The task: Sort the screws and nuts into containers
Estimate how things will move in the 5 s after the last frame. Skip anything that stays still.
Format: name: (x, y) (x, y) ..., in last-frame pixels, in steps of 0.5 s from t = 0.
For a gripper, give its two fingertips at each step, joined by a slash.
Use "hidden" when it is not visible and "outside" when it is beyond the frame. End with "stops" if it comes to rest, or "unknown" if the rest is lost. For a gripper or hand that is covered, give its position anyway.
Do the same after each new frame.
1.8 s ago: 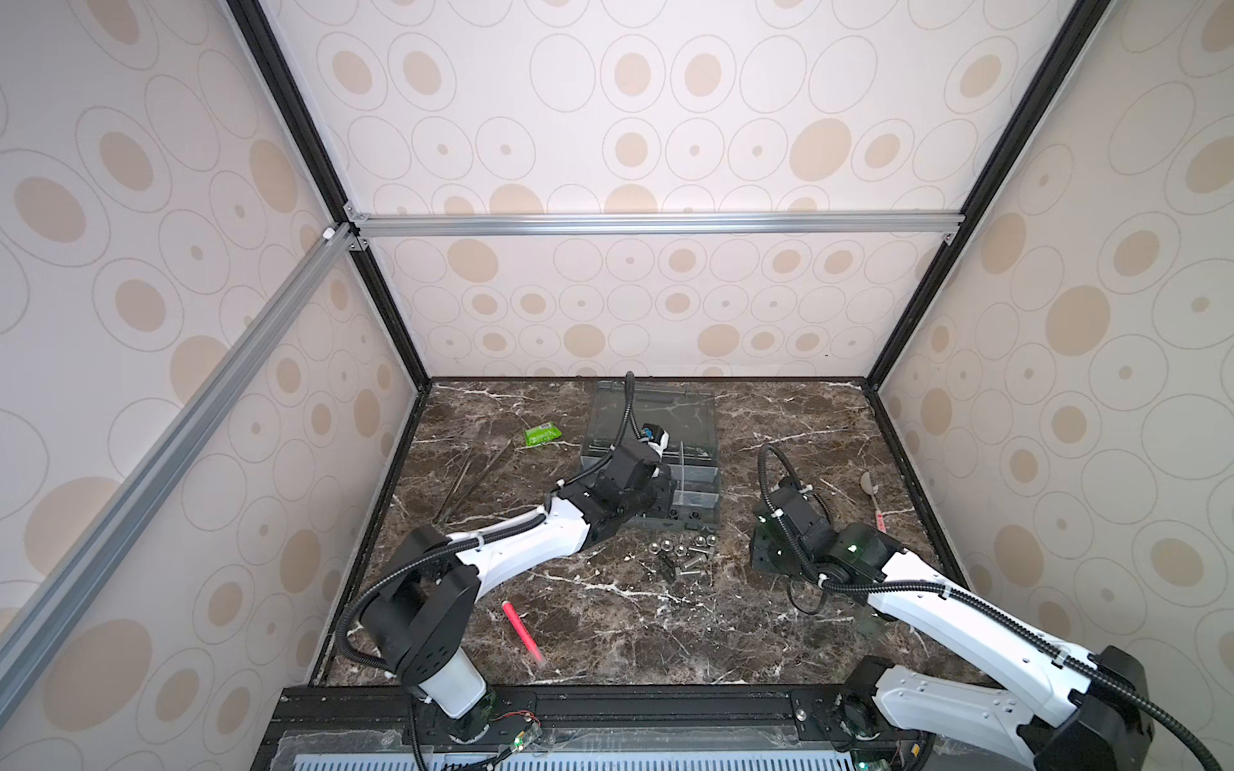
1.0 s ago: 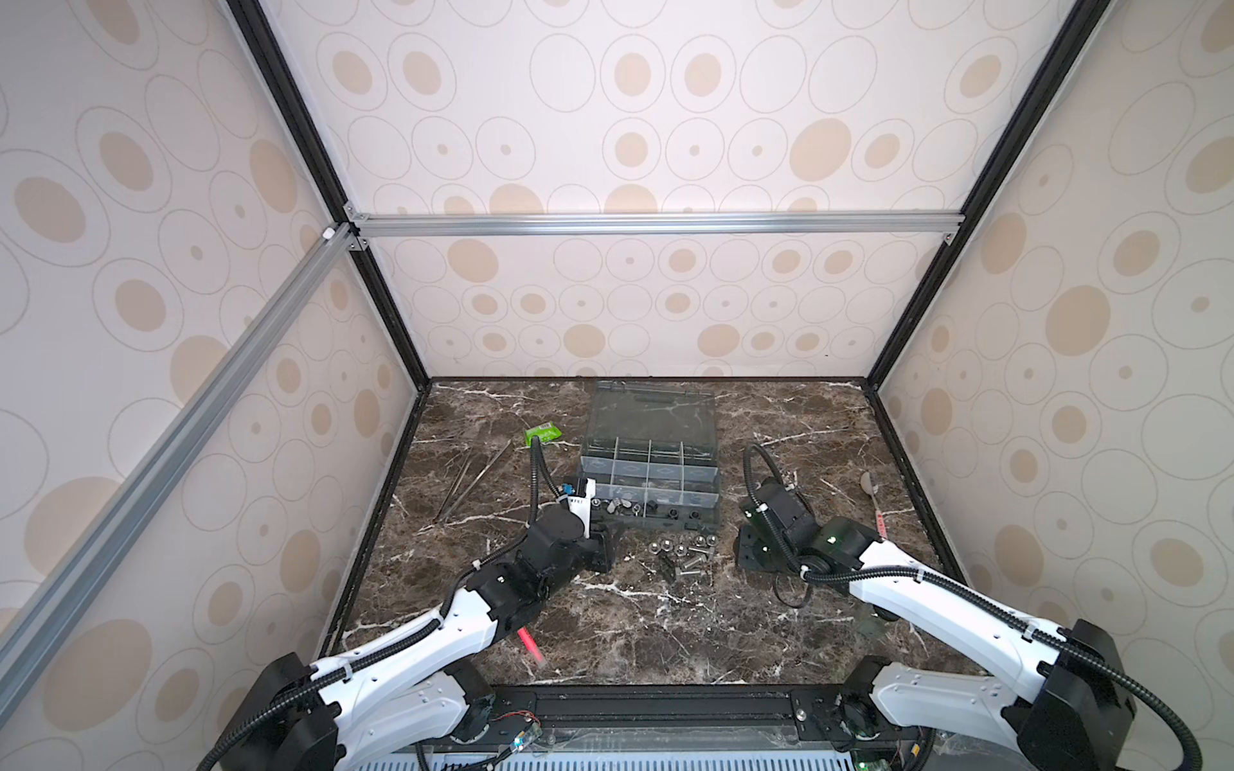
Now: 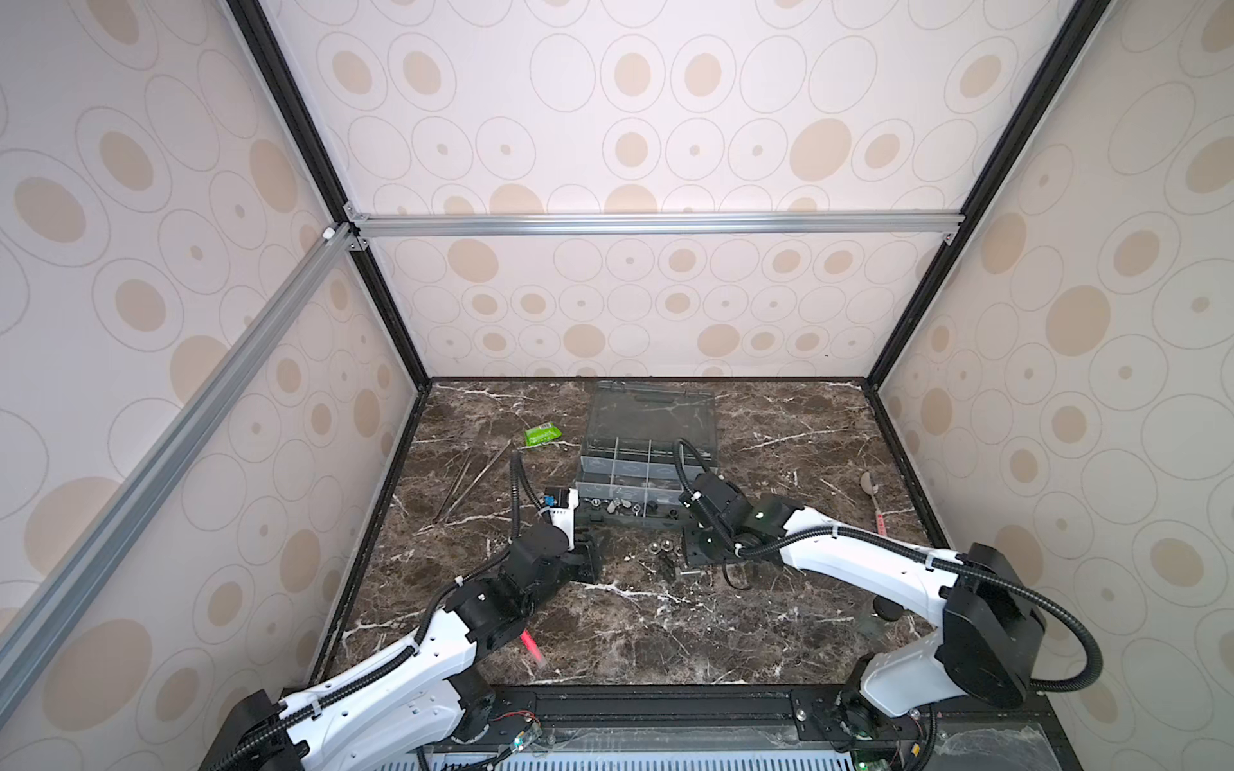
robot's right gripper: (683, 549)/(702, 548) (662, 561)/(679, 558) (651, 571)/(667, 566) (651, 577)/(667, 572) (648, 583)/(663, 578) (652, 584)/(661, 581) (654, 584)/(659, 582) (651, 526)/(655, 524) (696, 476)/(701, 474) (694, 480)/(707, 476) (694, 486)/(710, 483)

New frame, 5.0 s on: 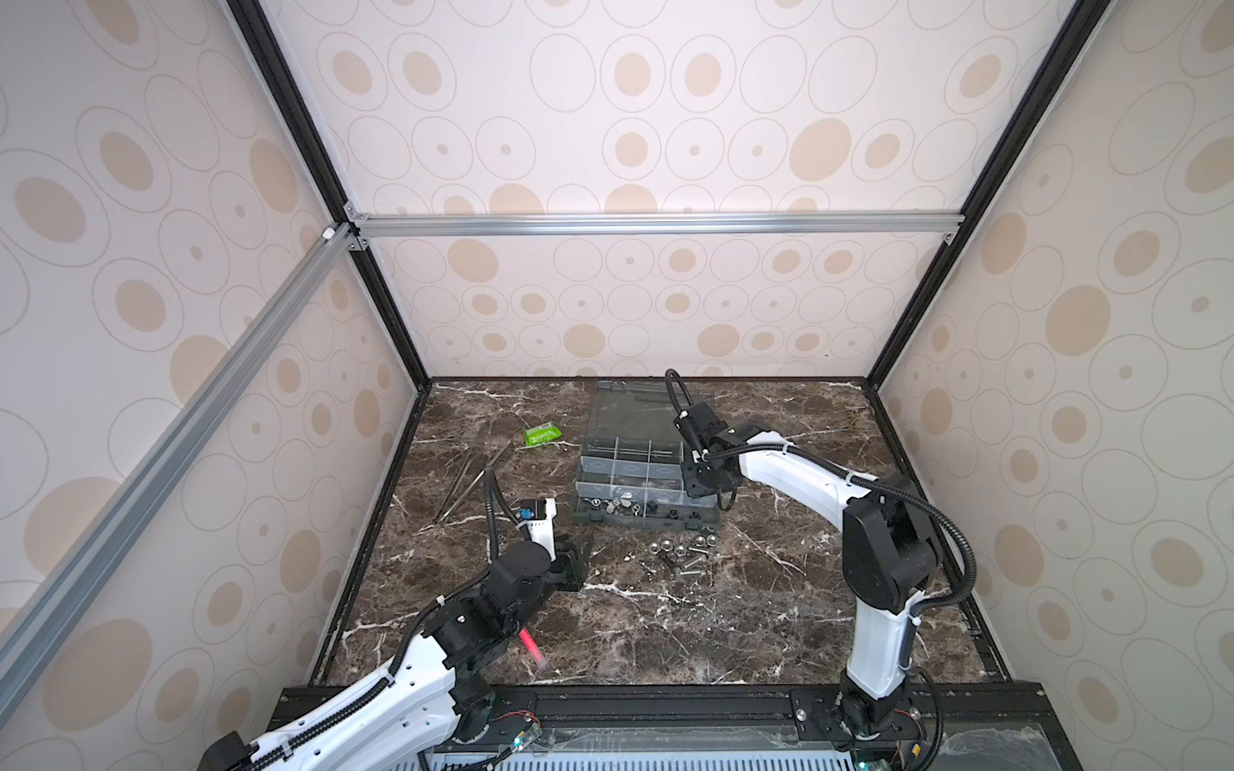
robot's left gripper: (570, 538)/(591, 537) (575, 542)/(595, 541) (584, 545)/(604, 544) (595, 552)/(613, 552) (623, 546)/(642, 547) (647, 553)/(668, 557) (651, 555)/(673, 560) (649, 557)/(670, 561) (637, 565)/(658, 570) (650, 553)/(671, 558) (646, 557)/(665, 562)
robot's right gripper: (694, 486)/(710, 483) (703, 493)/(720, 491) (728, 523)/(746, 524) (730, 538)/(748, 541) (729, 539)/(747, 542) (732, 545)/(749, 549) stops

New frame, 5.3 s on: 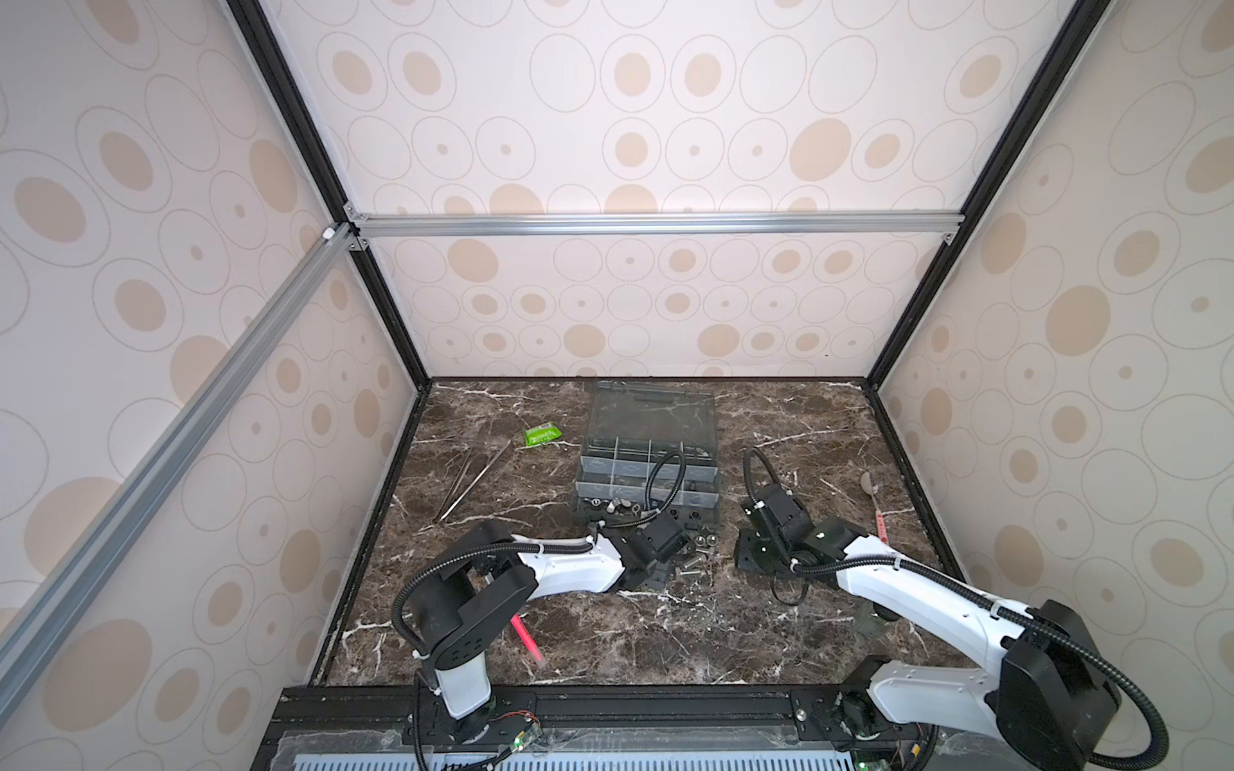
robot's left gripper: (643, 563)/(653, 565) (644, 567)/(647, 567) (672, 515)/(675, 516) (689, 482)/(692, 483) (700, 475)/(708, 477) (692, 475)/(707, 478) (660, 475)/(678, 480) (626, 499)/(646, 503) (601, 510)/(622, 513) (586, 517)/(608, 518) (579, 523)/(600, 523)
robot's right gripper: (735, 553)/(753, 557) (735, 554)/(753, 558) (742, 554)/(760, 558) (750, 552)/(768, 557) (753, 554)/(772, 559) (754, 555)/(773, 559) (756, 557)/(775, 562) (753, 557)/(772, 562) (734, 560)/(757, 564) (707, 563)/(732, 562) (684, 559)/(713, 554)

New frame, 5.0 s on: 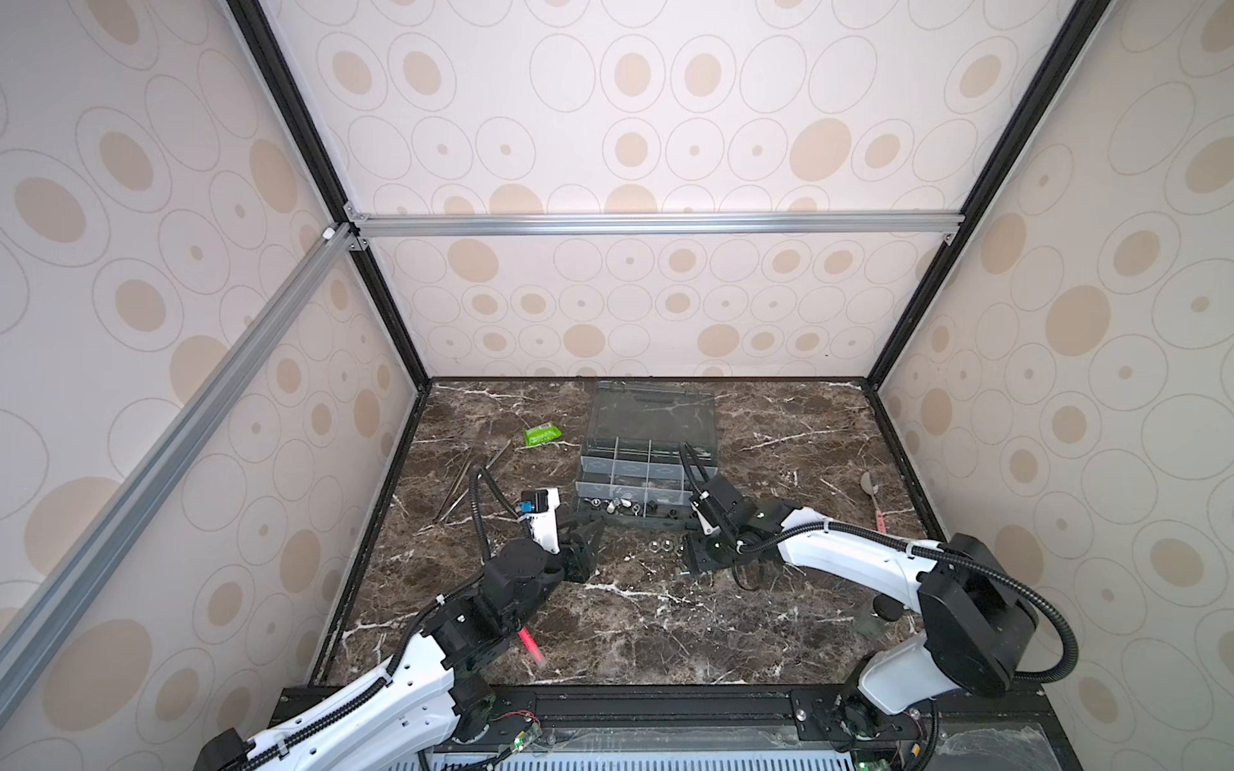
robot's right gripper: (684, 559)/(713, 554) (679, 564)/(706, 556) (677, 564)/(701, 557) (681, 563)/(697, 559) (687, 560)/(695, 558) (691, 558)/(694, 558) (692, 535)/(695, 535) (675, 468)/(677, 468) (666, 472)/(670, 472) (662, 472)/(679, 469) (684, 471)/(703, 469)

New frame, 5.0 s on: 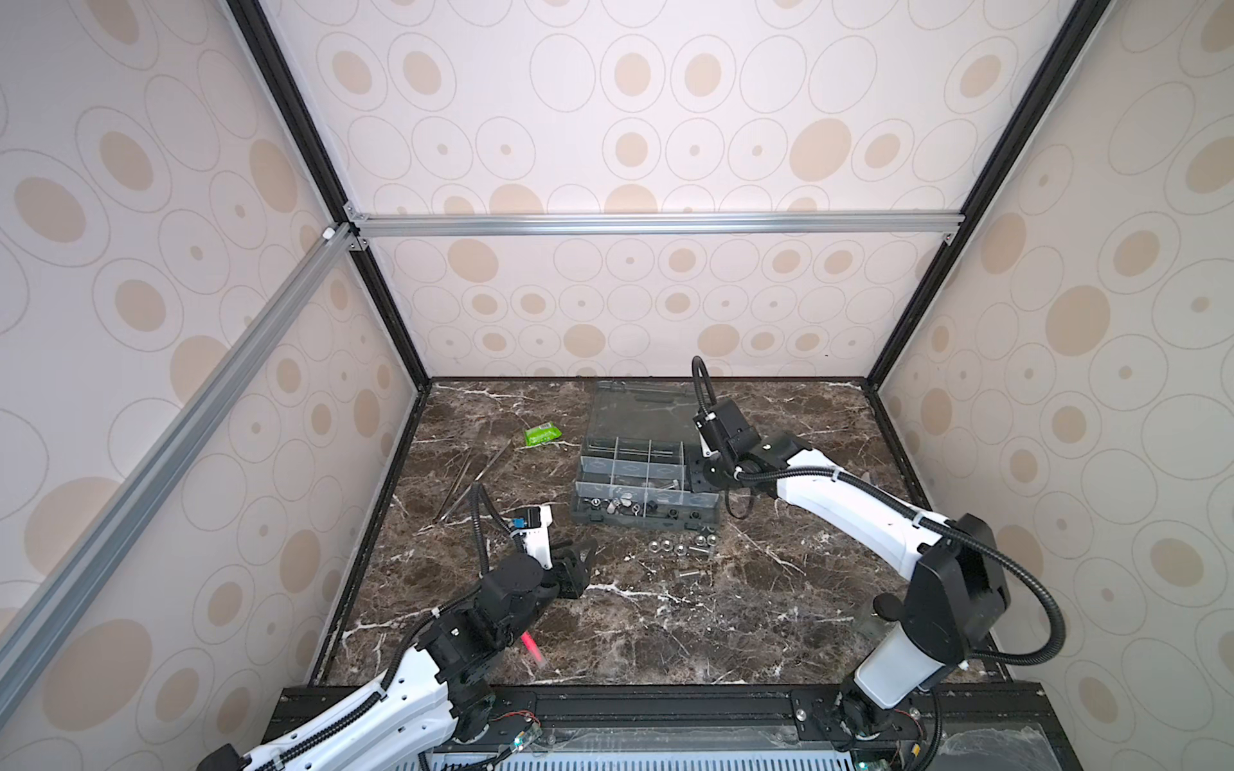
robot's left gripper: (575, 545)/(594, 543) (582, 548)/(602, 547) (606, 534)/(626, 538) (640, 536)/(659, 546) (668, 543)/(685, 556) (683, 561)/(697, 575) (686, 565)/(699, 579) (688, 571)/(695, 579) (688, 573)/(692, 577) (682, 501)/(686, 505) (672, 462)/(676, 465)
robot's right gripper: (686, 474)/(706, 472) (730, 524)/(751, 524) (746, 548)/(767, 551) (757, 553)/(779, 557) (765, 555)/(787, 560) (768, 558)/(790, 564) (769, 562)/(791, 567) stops

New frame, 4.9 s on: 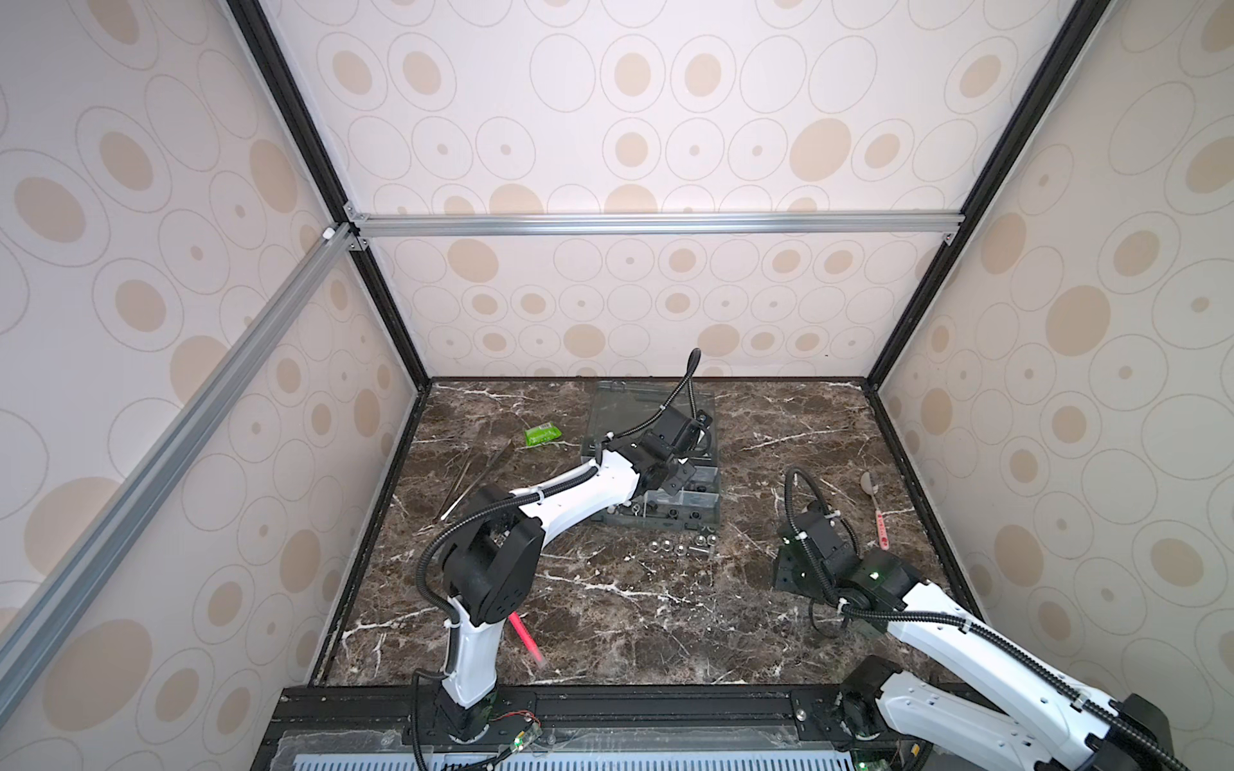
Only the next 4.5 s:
robot's left gripper: (673, 460)/(677, 464) (670, 463)/(674, 467) (665, 461)/(676, 471) (652, 459)/(665, 468) (622, 488)/(639, 494) (587, 530)/(606, 534) (571, 549)/(591, 550) stops
robot's right gripper: (776, 563)/(799, 569) (781, 563)/(804, 570) (782, 564)/(806, 571) (780, 565)/(804, 572) (763, 565)/(786, 571) (738, 558)/(759, 562) (712, 543)/(729, 546) (708, 545)/(721, 546) stops

